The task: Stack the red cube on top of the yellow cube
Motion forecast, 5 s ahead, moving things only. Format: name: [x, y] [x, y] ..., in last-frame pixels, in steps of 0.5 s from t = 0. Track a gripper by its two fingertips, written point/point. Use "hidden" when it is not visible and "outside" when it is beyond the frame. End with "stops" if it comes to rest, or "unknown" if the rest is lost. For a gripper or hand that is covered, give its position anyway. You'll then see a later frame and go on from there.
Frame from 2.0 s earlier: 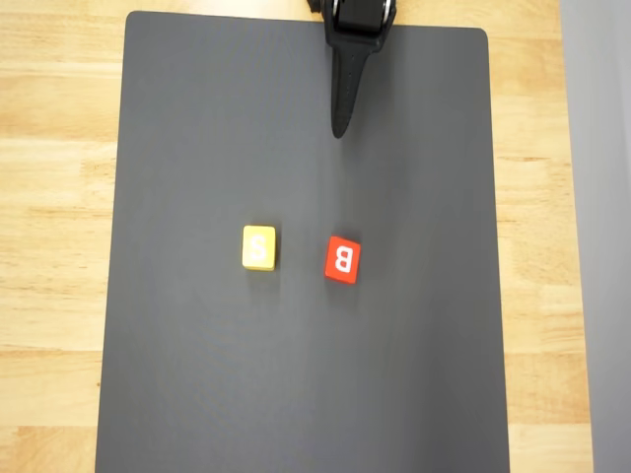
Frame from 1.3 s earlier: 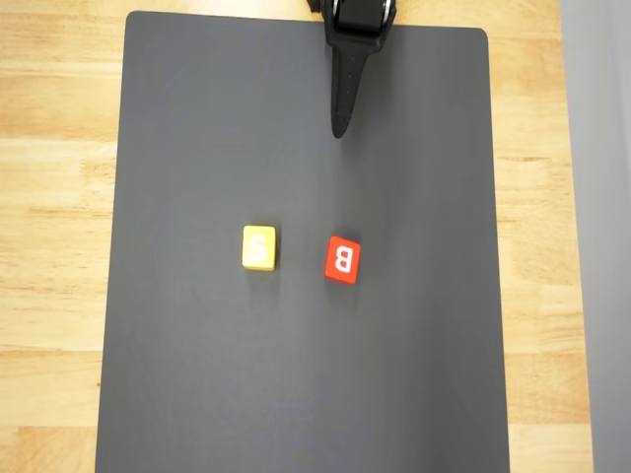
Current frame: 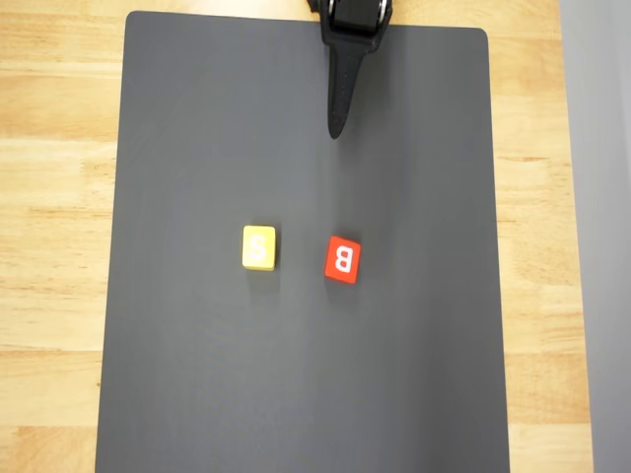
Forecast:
black robot gripper: [334, 137]/[333, 134] [334, 137]/[333, 134] [338, 138]/[337, 135] [345, 145]/[340, 136] [355, 154]/[344, 136] [358, 162]/[344, 137] [344, 161]/[331, 137] [332, 159]/[321, 133] [304, 223]/[303, 184] [302, 261]/[306, 214] [310, 269]/[315, 219]

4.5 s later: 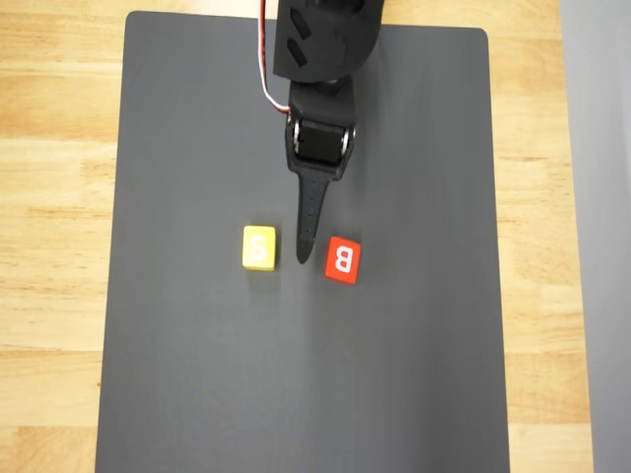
red cube with letter B: [343, 260] [343, 260] [343, 260] [343, 260] [343, 260] [343, 260] [343, 260] [346, 254] [347, 250] [346, 249] [339, 245]
black robot gripper: [302, 261]/[306, 214] [310, 269]/[315, 219] [318, 278]/[324, 224] [326, 282]/[332, 226] [332, 285]/[339, 227] [336, 289]/[343, 229] [338, 288]/[344, 230] [338, 280]/[345, 231] [337, 276]/[345, 232] [336, 275]/[344, 232] [327, 272]/[338, 228]

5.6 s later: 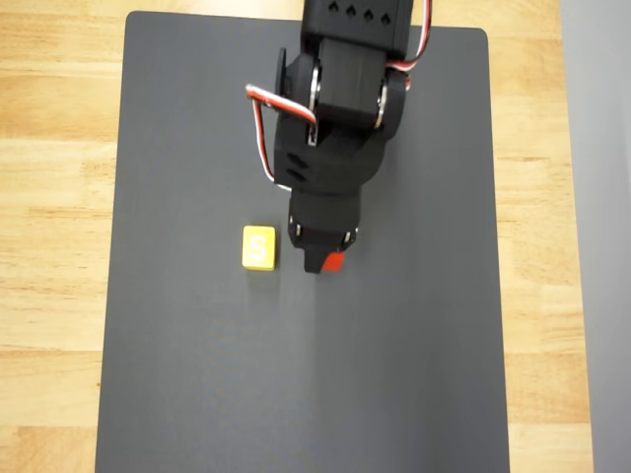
red cube with letter B: [327, 246] [304, 241] [286, 237] [262, 233] [252, 238] [250, 239] [248, 243] stops
black robot gripper: [312, 271]/[324, 228] [283, 262]/[299, 222] [263, 256]/[281, 217] [235, 249]/[256, 212] [224, 254]/[247, 218] [222, 256]/[246, 219] [221, 266]/[247, 221] [222, 301]/[256, 221] [255, 314]/[279, 231] [287, 319]/[302, 238] [318, 298]/[321, 236]

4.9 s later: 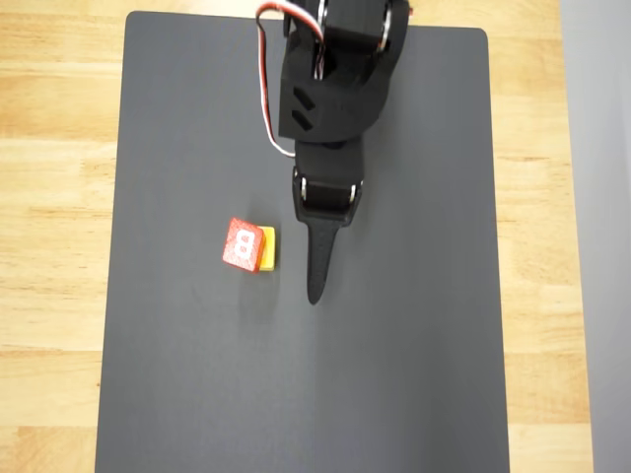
black robot gripper: [313, 303]/[318, 236] [340, 279]/[329, 232] [337, 217]/[334, 209] [341, 180]/[338, 174] [344, 143]/[342, 139] stops

